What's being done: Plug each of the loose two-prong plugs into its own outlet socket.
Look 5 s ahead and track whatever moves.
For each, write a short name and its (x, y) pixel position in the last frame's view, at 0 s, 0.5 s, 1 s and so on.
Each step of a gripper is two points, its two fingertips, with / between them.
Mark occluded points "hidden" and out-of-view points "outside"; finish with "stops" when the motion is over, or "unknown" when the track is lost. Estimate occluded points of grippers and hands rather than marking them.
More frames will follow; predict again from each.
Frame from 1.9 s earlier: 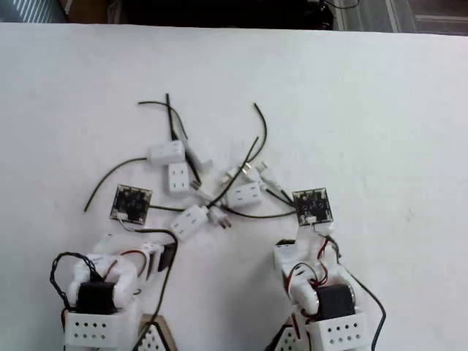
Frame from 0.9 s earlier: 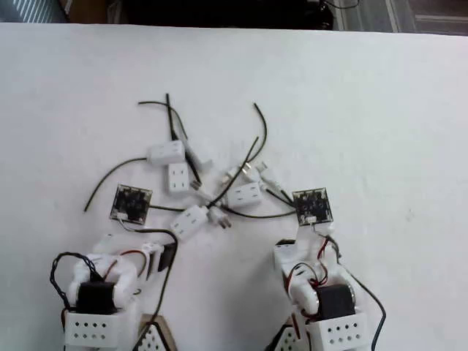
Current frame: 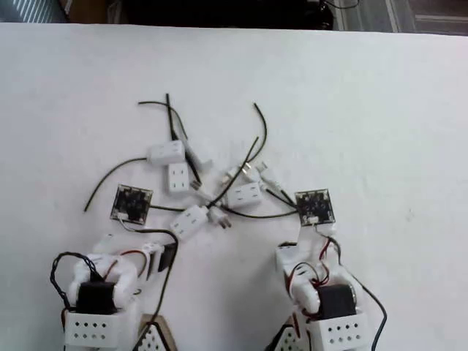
white two-prong plug with black cord: (219, 216) (219, 216) (219, 216) hidden hidden hidden hidden hidden hidden (233, 230) (232, 230)
left gripper: (135, 260)/(144, 261) (124, 257)/(133, 258) (121, 257)/(130, 257) stops
right gripper: (283, 244)/(292, 243) (299, 211)/(306, 209) (267, 200)/(274, 197) (243, 208)/(256, 199) (218, 215)/(238, 201) (201, 221)/(225, 202) (212, 216)/(233, 200) (220, 217)/(240, 203) (219, 230)/(238, 215) (219, 230)/(235, 217) (219, 229)/(234, 217)

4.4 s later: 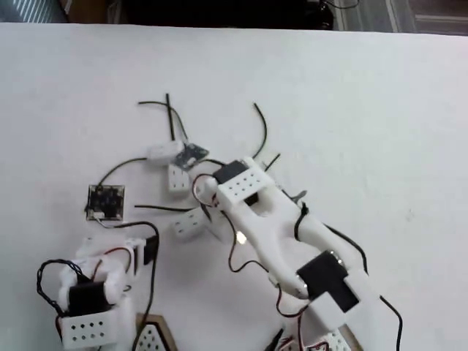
white two-prong plug with black cord: (233, 230) (232, 230) (232, 230) (232, 230) (232, 230) hidden hidden (272, 190) (264, 180) (222, 216) (218, 222)
white outlet socket with black cord: (192, 224) (192, 224) (192, 224) (191, 224) (191, 224) (185, 219) (179, 214) (174, 214) (190, 229) (194, 233) (194, 233)
left gripper: (119, 256)/(128, 257) (119, 256)/(128, 257) (119, 256)/(128, 257) (119, 256)/(128, 257) (119, 256)/(128, 257) (120, 256)/(130, 256) (120, 255)/(132, 255) (120, 231)/(151, 221) (122, 176)/(169, 173) (128, 153)/(179, 155) (128, 162)/(180, 168)
right gripper: (219, 230)/(235, 216) (219, 229)/(235, 217) (219, 229)/(234, 217) (220, 229)/(233, 219) (220, 229)/(233, 219) (227, 226)/(240, 217) (235, 223)/(247, 215) (259, 206)/(273, 199) (257, 186)/(271, 183) (216, 222)/(230, 216) (212, 229)/(225, 221)

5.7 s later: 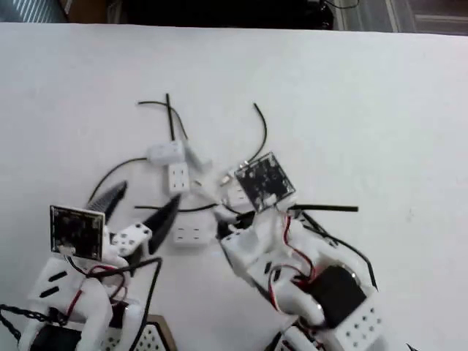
white two-prong plug with black cord: (227, 217) hidden hidden hidden hidden hidden hidden hidden hidden (301, 179) (305, 179)
white outlet socket with black cord: (194, 233) (194, 233) (194, 233) (194, 233) (194, 233) (194, 232) (202, 211) (205, 206) (207, 206) stops
left gripper: (126, 181)/(180, 194) (134, 194)/(175, 218) (143, 207)/(171, 242) (151, 219)/(166, 266) (170, 214)/(177, 258) (182, 213)/(189, 251) (179, 202)/(191, 226) (181, 198)/(197, 227) (186, 195)/(203, 235) (195, 196)/(198, 233) (202, 199)/(205, 238)
right gripper: (220, 223)/(234, 216) (240, 214)/(252, 205) (260, 205)/(269, 194) (280, 196)/(287, 184) (280, 196)/(287, 184) (280, 196)/(287, 184) (280, 196)/(287, 184) (280, 196)/(287, 184) (281, 196)/(287, 184) (295, 186)/(306, 178) (298, 185)/(309, 178)

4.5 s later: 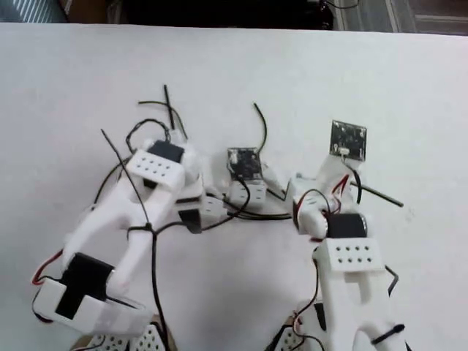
white two-prong plug with black cord: (301, 179) (305, 179) (305, 179) (305, 179) (305, 179) (305, 179) (303, 180) (301, 180) (279, 184) (233, 197) hidden
left gripper: (195, 196)/(198, 233) (202, 199)/(205, 238) (199, 199)/(206, 230) (196, 200)/(207, 222) (194, 199)/(207, 216) (192, 198)/(208, 215) (192, 198)/(208, 217) (188, 192)/(212, 219) (162, 175)/(194, 197) (104, 201)/(136, 199) (91, 213)/(120, 208)
right gripper: (295, 186)/(306, 178) (298, 185)/(309, 178) (298, 185)/(309, 178) (298, 185)/(309, 178) (298, 185)/(309, 178) (298, 185)/(309, 178) (297, 186)/(308, 179) (294, 186)/(306, 180) (272, 190)/(284, 184) (215, 213)/(225, 202) (201, 220)/(210, 208)

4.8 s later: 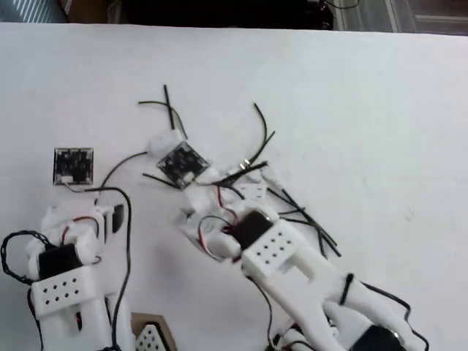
right gripper: (200, 219)/(209, 207) (201, 221)/(210, 209) (202, 223)/(211, 212) (200, 222)/(208, 210) (199, 219)/(208, 207) (204, 216)/(214, 205) (195, 220)/(205, 209) (187, 223)/(197, 213) (178, 225)/(190, 217) (171, 234)/(183, 226) (172, 233)/(185, 225)

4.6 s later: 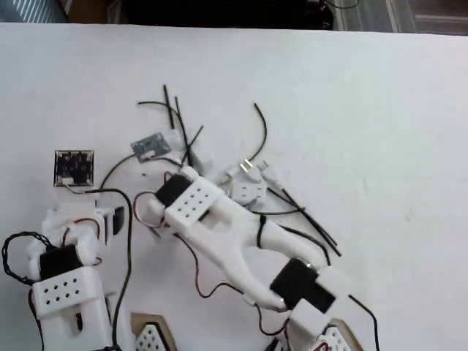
white two-prong plug with black cord: hidden hidden hidden hidden hidden hidden hidden (203, 228) (210, 234) (215, 237) (221, 238)
right gripper: (170, 235)/(182, 227) (173, 232)/(185, 224) (176, 228)/(189, 221) (177, 226)/(190, 219) (169, 229)/(182, 222) (169, 222)/(181, 217) (177, 223)/(189, 218) (193, 236)/(205, 227) (199, 242)/(212, 232) (203, 238)/(216, 229) (209, 240)/(221, 229)

